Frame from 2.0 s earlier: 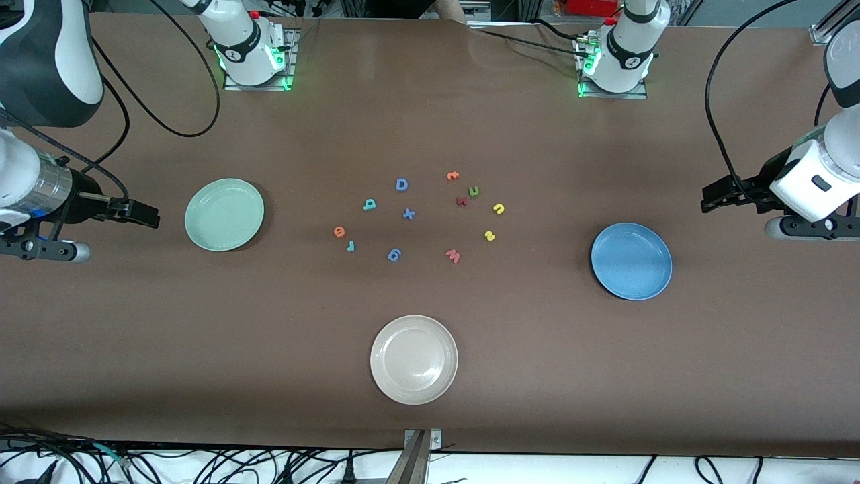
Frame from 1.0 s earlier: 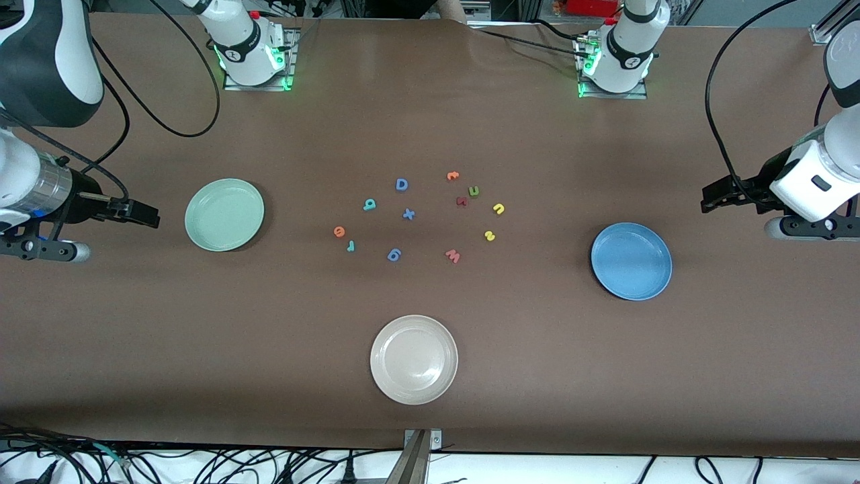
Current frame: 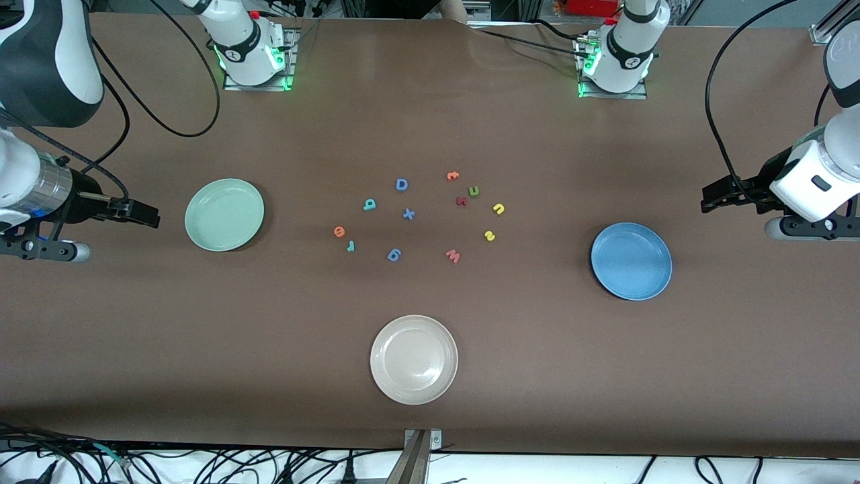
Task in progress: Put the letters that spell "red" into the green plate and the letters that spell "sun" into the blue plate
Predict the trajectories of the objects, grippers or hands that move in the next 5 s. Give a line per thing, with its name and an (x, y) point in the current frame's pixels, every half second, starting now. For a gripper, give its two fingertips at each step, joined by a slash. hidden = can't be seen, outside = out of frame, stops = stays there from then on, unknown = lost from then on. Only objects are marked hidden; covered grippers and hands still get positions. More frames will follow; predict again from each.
robot's left gripper: (703, 207)/(755, 209) (703, 207)/(755, 209) (703, 207)/(754, 209) (696, 211)/(746, 213) (617, 233)/(658, 238) (518, 242)/(557, 251) (473, 247)/(508, 256) (469, 234)/(502, 243) (469, 227)/(501, 236) (473, 229)/(505, 238) (475, 231)/(502, 238)
robot's right gripper: (108, 217)/(156, 223) (120, 217)/(167, 226) (201, 221)/(243, 236) (262, 215)/(295, 235) (301, 209)/(328, 230) (315, 214)/(339, 234) (328, 221)/(347, 237) (335, 229)/(352, 244) (330, 225)/(349, 241) stops

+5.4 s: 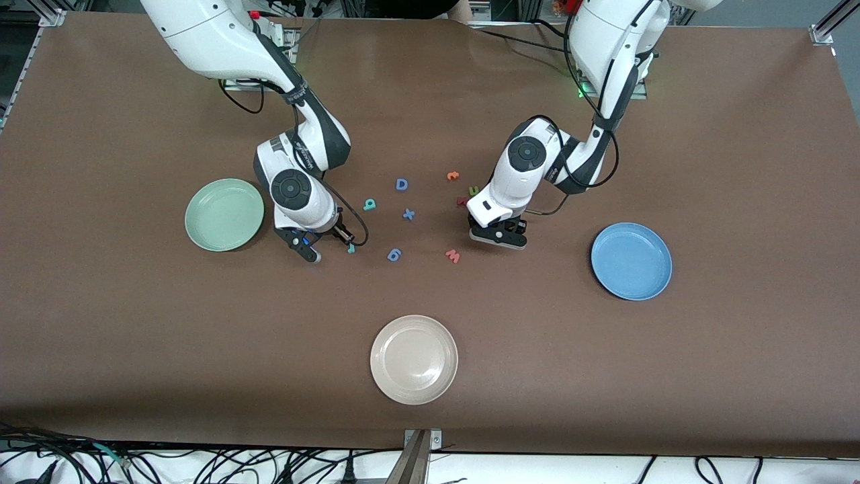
robot's left gripper: (479, 234)/(497, 239) (480, 234)/(490, 236) (505, 240)/(516, 242) (583, 255)/(595, 259) (614, 254)/(630, 262) (592, 248)/(624, 266) (523, 242)/(557, 257) (499, 220)/(532, 232) (486, 207)/(519, 217) (485, 204)/(516, 212) (487, 206)/(511, 212)
robot's right gripper: (333, 224)/(346, 236) (335, 227)/(346, 236) (330, 229)/(338, 236) (262, 215)/(272, 221) (212, 199)/(222, 203) (210, 194)/(220, 197) (213, 195)/(223, 198) (203, 196)/(228, 204) (240, 208)/(264, 220) (302, 230)/(323, 246) (326, 243)/(347, 258)

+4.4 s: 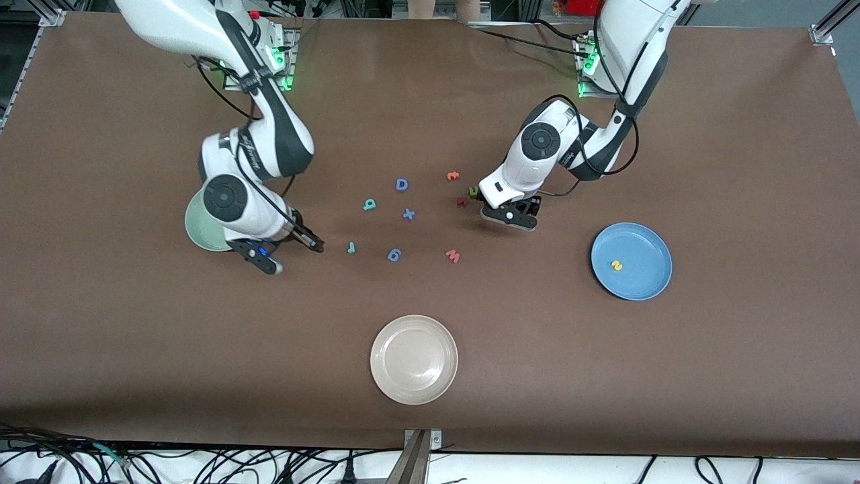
robot's left gripper: (486, 205)/(518, 214) (487, 205)/(510, 211) (487, 208)/(510, 213) (492, 211)/(502, 213) (526, 224)/(537, 226) (589, 238)/(601, 242) (613, 240)/(626, 245) (594, 238)/(628, 251) (528, 223)/(564, 232) (479, 200)/(513, 206) (465, 191)/(500, 195)
robot's right gripper: (295, 225)/(316, 241) (325, 243)/(346, 257) (335, 245)/(354, 260) (344, 243)/(362, 258) (350, 246)/(358, 252) (351, 247)/(356, 250) (314, 236)/(320, 240) (250, 221)/(255, 224) (238, 206)/(244, 209) (234, 202)/(240, 204) (223, 200)/(248, 211)

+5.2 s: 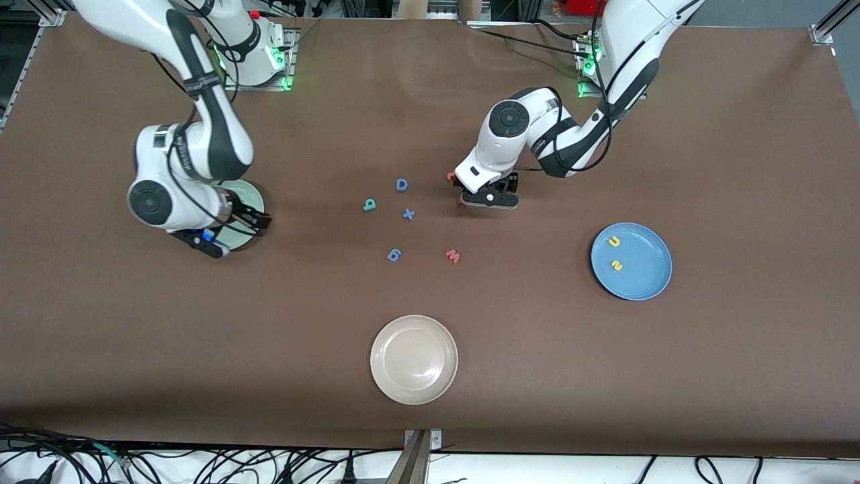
robot's left gripper: (464, 189)/(498, 192) (458, 183)/(491, 187) (461, 188)/(493, 191) (463, 188)/(491, 191) (467, 189)/(484, 190) (471, 190)/(480, 191) (471, 191)/(481, 191) (508, 216)/(517, 216) (574, 233)/(585, 235) (617, 235)/(628, 238) (621, 237)/(652, 242)
robot's right gripper: (234, 200)/(265, 216) (304, 199)/(330, 224) (348, 207)/(367, 234) (367, 202)/(380, 223) (364, 199)/(377, 218) (363, 196)/(375, 214) (366, 195)/(377, 213) (366, 196)/(375, 210) (368, 199)/(373, 207) (342, 194)/(348, 203) (263, 199)/(271, 206)

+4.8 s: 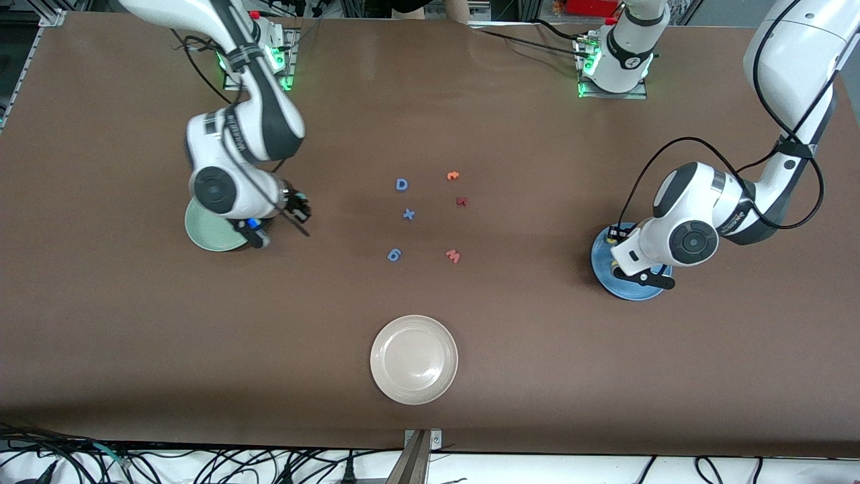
robot's left gripper: (618, 235)/(638, 239) (652, 241)/(694, 245) (707, 242)/(755, 241) (720, 232)/(766, 229) (737, 188)/(790, 186) (732, 179)/(785, 178) (732, 179)/(786, 178) (733, 179)/(786, 178) (734, 181)/(787, 180) (736, 180)/(789, 181) (742, 180)/(796, 181)
robot's right gripper: (298, 194)/(305, 202) (232, 204)/(241, 210) (212, 213)/(221, 217) (216, 217)/(226, 221) (210, 216)/(231, 225) (170, 203)/(206, 218) (113, 196)/(156, 212) (110, 202)/(156, 210) (102, 214)/(149, 223) (85, 222)/(135, 228) (91, 223)/(142, 226)

